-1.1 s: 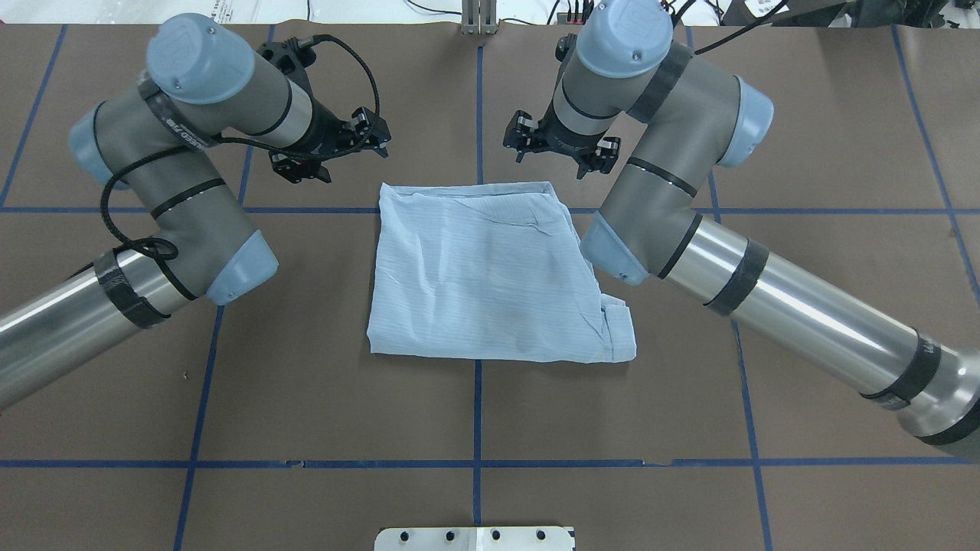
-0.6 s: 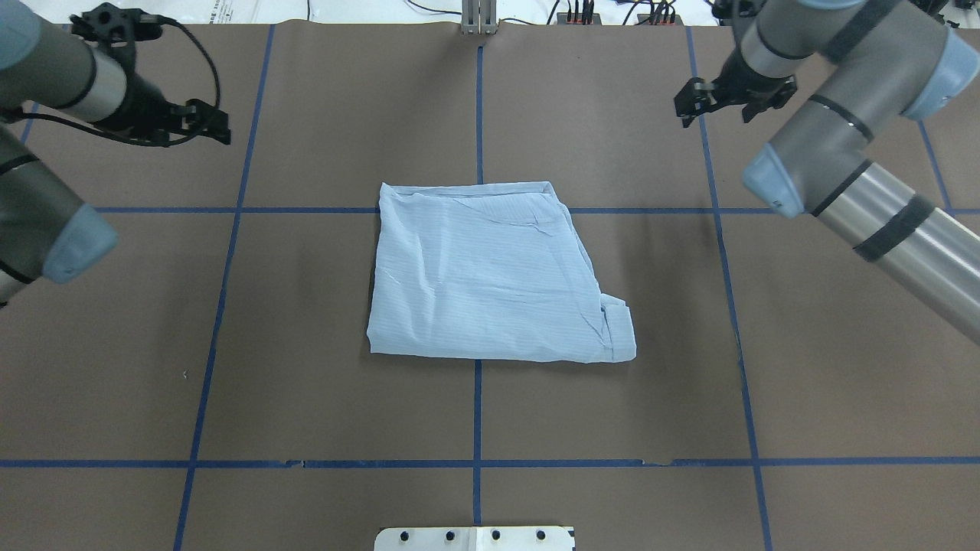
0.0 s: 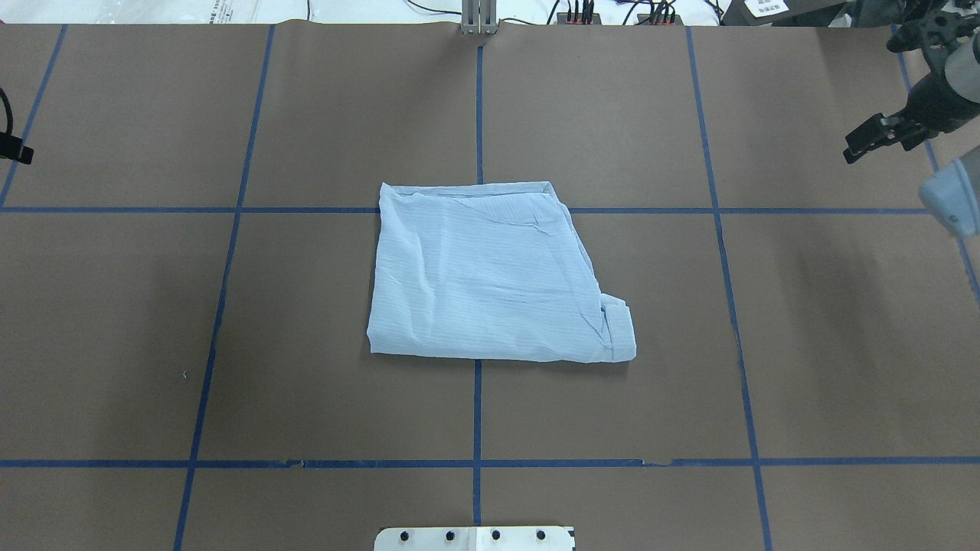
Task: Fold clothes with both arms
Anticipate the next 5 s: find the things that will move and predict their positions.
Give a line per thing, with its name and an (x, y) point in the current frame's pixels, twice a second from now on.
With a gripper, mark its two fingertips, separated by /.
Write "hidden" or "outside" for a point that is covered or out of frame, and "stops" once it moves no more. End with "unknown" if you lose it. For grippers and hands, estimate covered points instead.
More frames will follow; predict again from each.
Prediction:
robot's left gripper: outside/(28, 157) outside outside outside outside outside outside outside outside stops
robot's right gripper: (849, 157)/(903, 145) (899, 175)/(954, 165) (944, 169)/outside outside outside outside outside stops

